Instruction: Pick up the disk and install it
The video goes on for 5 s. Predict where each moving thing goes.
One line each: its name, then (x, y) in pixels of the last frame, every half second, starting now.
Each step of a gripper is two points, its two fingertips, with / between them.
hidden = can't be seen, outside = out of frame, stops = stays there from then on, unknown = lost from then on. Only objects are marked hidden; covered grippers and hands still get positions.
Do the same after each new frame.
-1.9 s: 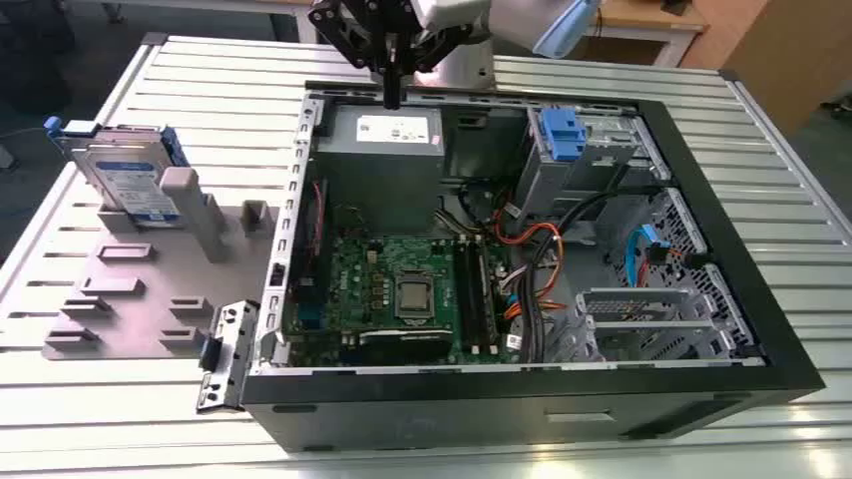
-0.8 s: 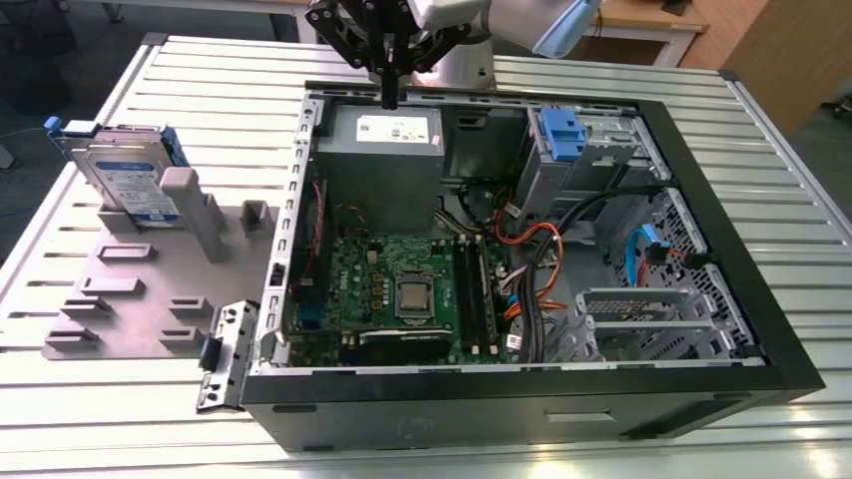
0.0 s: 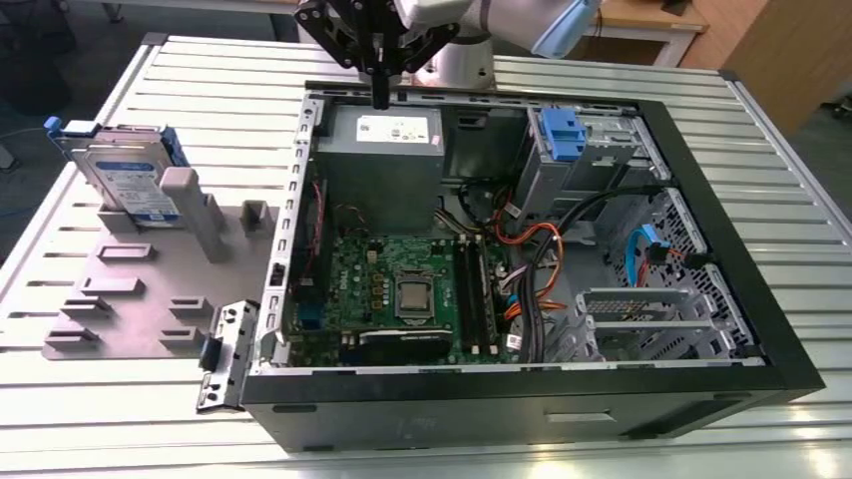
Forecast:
black robot gripper: (377, 108)/(385, 108) (375, 108)/(383, 108) (373, 108)/(381, 108) (371, 108)/(378, 108) (366, 107)/(374, 107) (361, 107)/(369, 107) (355, 107)/(363, 107) (350, 106)/(358, 106) stops

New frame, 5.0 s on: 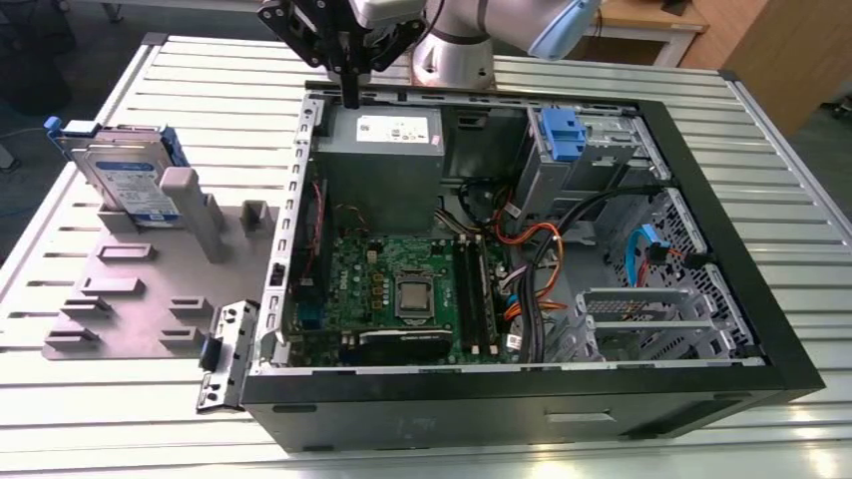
black robot gripper: (347, 106)/(355, 106) (341, 106)/(349, 106) (334, 106)/(342, 106) (327, 106)/(335, 106) (321, 105)/(329, 105) (316, 105)/(324, 105) (312, 105)/(320, 105) (309, 105)/(317, 105) stops

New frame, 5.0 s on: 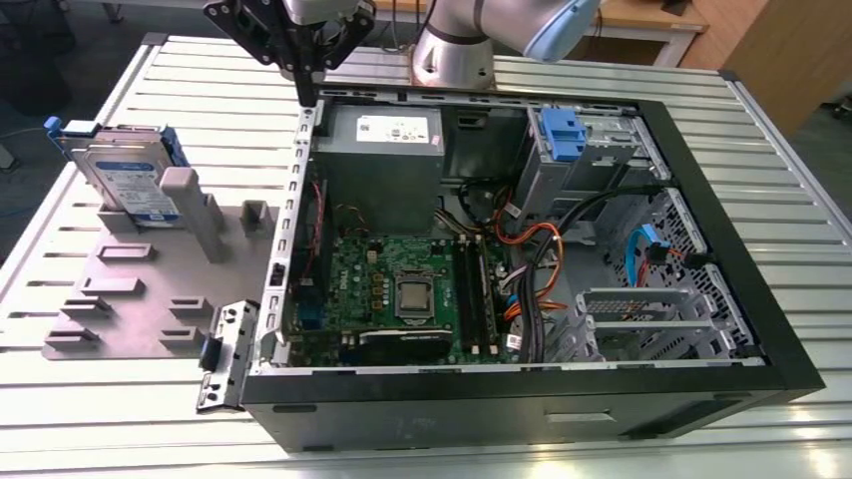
black robot gripper: (304, 105)/(311, 105) (301, 105)/(309, 105) (299, 105)/(307, 105) (298, 106)/(306, 106) (297, 106)/(305, 106) (296, 106)/(304, 106) (295, 107)/(303, 107) (291, 108)/(299, 108) (285, 109)/(293, 109) (276, 110)/(284, 110) (267, 111)/(275, 111)

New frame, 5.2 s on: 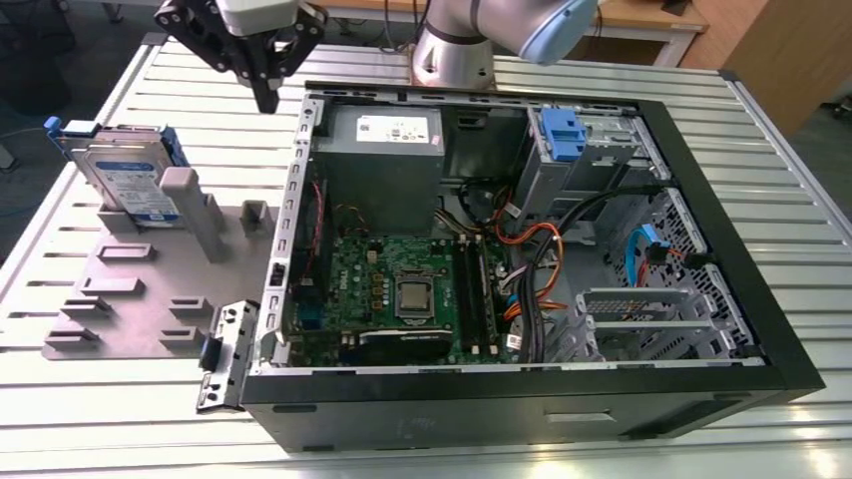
black robot gripper: (264, 112)/(272, 112) (256, 112)/(264, 112) (248, 113)/(256, 113) (241, 113)/(249, 113) (233, 113)/(241, 113) (227, 113)/(235, 113) (223, 114)/(231, 114) (218, 114)/(226, 114) stops

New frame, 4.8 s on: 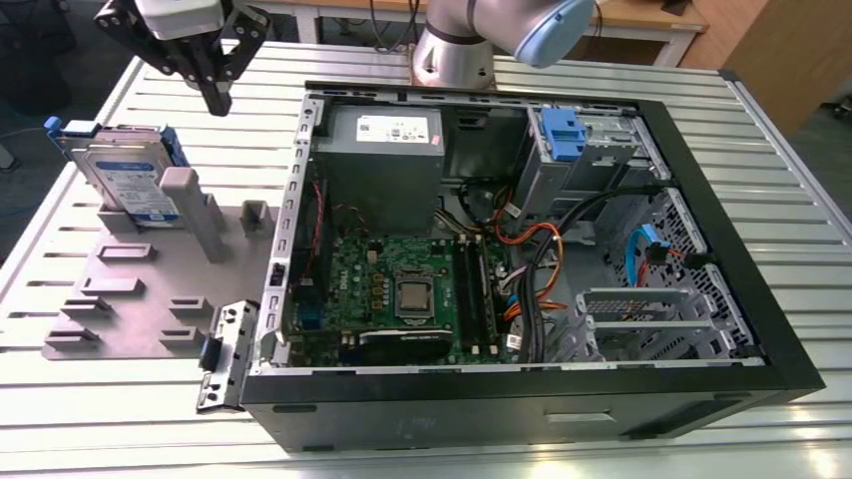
black robot gripper: (214, 114)/(222, 114) (213, 114)/(221, 114) (212, 114)/(220, 114) (209, 114)/(217, 114) (207, 114)/(215, 114) (205, 113)/(213, 113) (203, 113)/(211, 113) (200, 113)/(208, 113) stops

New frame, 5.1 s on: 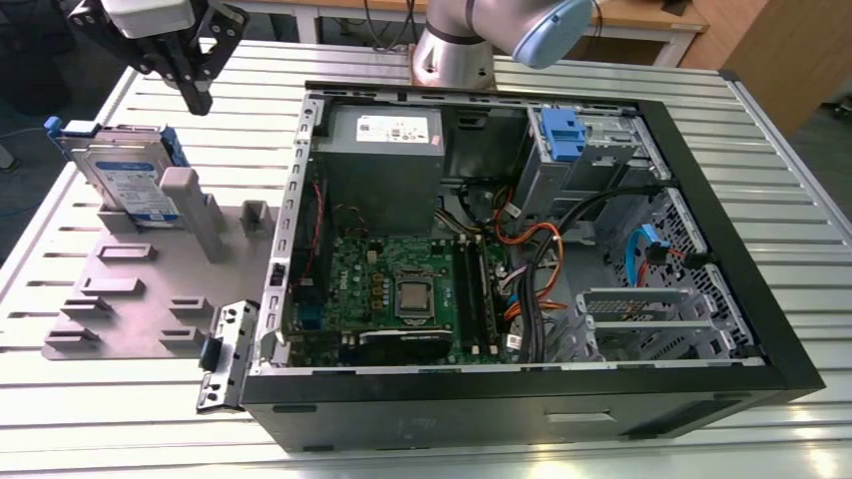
black robot gripper: (194, 113)/(202, 113) (194, 113)/(202, 113) (193, 113)/(201, 113) (193, 113)/(201, 113) (188, 114)/(196, 114) (180, 115)/(188, 115) (173, 116)/(181, 116) (166, 116)/(174, 116) (160, 116)/(168, 116) stops

